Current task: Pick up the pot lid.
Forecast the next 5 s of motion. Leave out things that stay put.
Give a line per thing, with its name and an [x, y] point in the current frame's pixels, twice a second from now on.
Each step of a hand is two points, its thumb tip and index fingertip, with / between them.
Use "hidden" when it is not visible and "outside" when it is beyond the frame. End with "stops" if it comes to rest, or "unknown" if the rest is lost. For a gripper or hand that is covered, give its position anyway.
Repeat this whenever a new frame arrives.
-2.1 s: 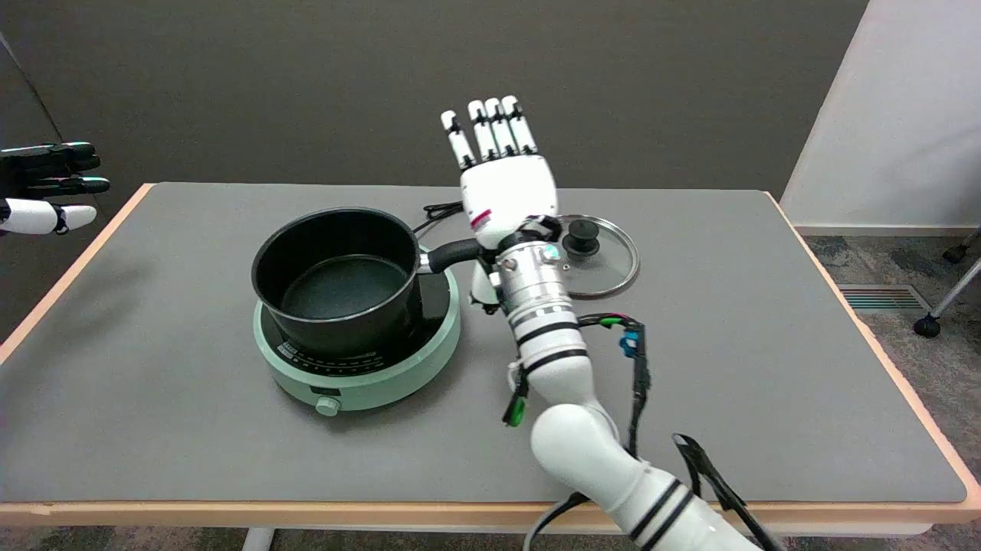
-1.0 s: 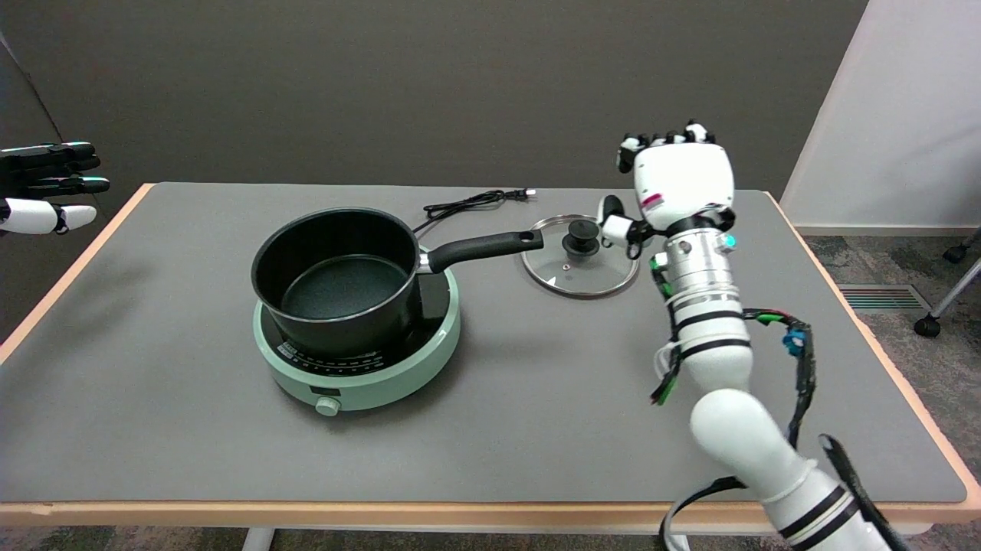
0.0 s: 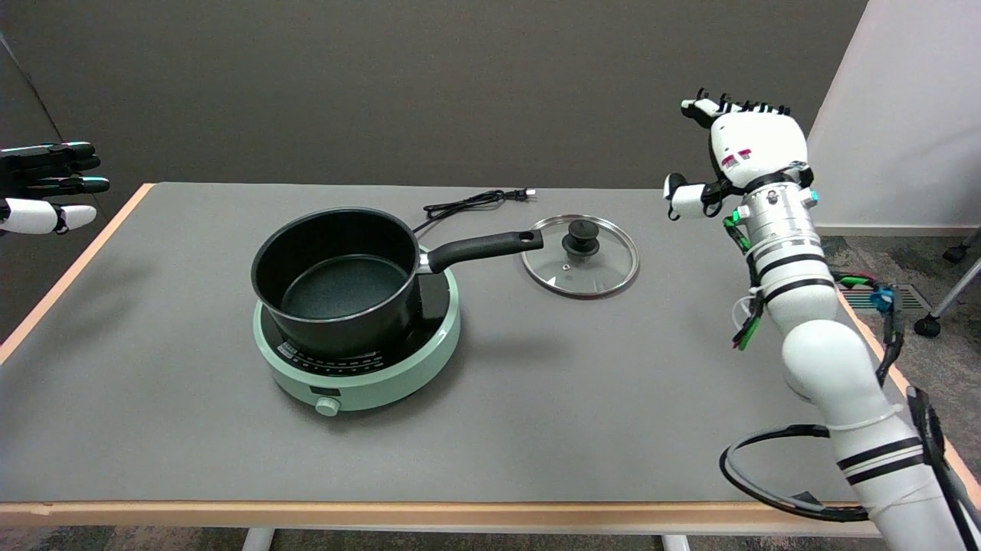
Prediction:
right robot hand: [670, 179]/[684, 107] [656, 177]/[657, 116] [619, 189]/[615, 129] [576, 205]/[569, 143] [556, 225]/[547, 169] [556, 236]/[547, 188] [563, 241]/[555, 197] [565, 243]/[559, 205] [567, 245]/[563, 212] [569, 246]/[566, 219] [569, 247]/[569, 224]

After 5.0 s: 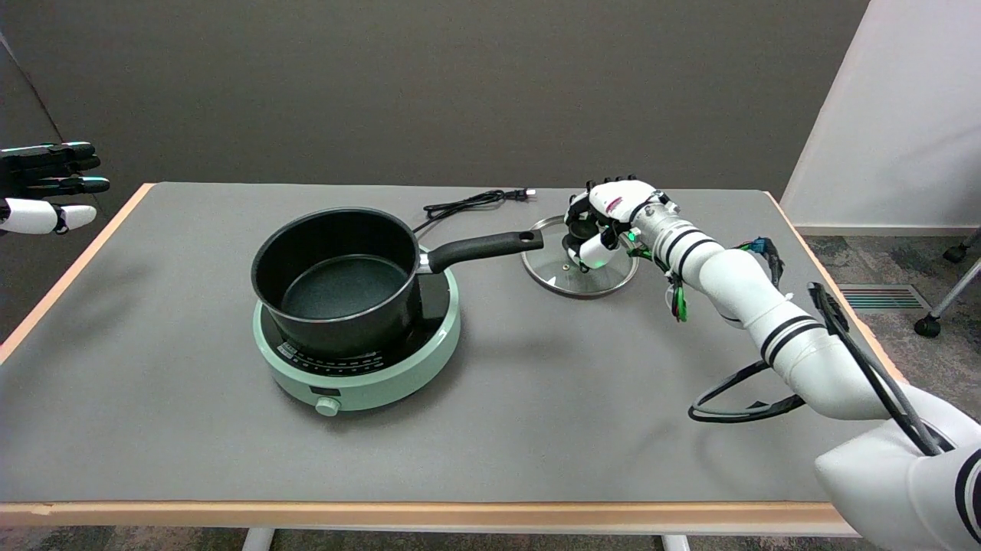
glass pot lid: [579, 256] [579, 256] [583, 256] [587, 257] [592, 257] [592, 252] [593, 241] [598, 223] [598, 209] [591, 188] [570, 147]
right robot hand: [569, 246]/[569, 223] [570, 248]/[572, 228] [571, 247]/[576, 229] [572, 247]/[580, 231] [572, 246]/[584, 233] [575, 242]/[581, 227] [578, 235]/[578, 217] [588, 228]/[584, 214] [590, 219]/[585, 203] [585, 197]/[582, 180] [568, 159]/[565, 140]

